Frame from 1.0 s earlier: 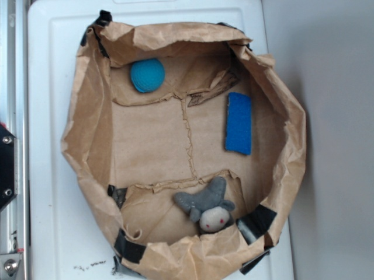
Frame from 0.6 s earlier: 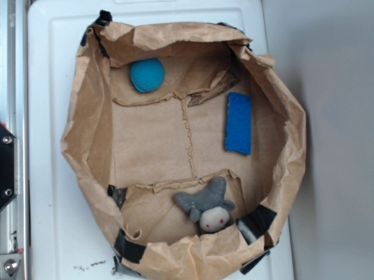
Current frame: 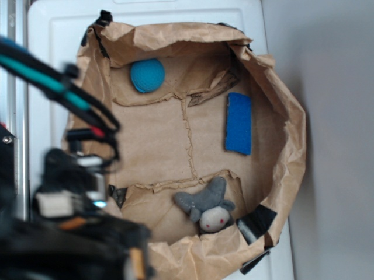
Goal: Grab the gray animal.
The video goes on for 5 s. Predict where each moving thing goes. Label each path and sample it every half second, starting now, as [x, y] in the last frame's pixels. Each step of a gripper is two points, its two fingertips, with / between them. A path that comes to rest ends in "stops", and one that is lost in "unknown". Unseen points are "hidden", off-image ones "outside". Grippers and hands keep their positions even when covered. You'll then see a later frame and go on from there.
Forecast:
gray plush animal: [206, 204] hidden hidden [206, 204] [206, 204] [206, 204] [206, 204] [209, 209] [213, 217] [224, 207] [237, 194]
black robot gripper: [73, 265]/[88, 175] [174, 268]/[186, 174] [213, 251]/[225, 152] [234, 246]/[253, 150] [207, 222]/[235, 141] [180, 197]/[217, 133] [169, 226]/[211, 168] [177, 236]/[211, 192] [196, 226]/[215, 201] [208, 217]/[223, 196] [217, 209]/[235, 184]

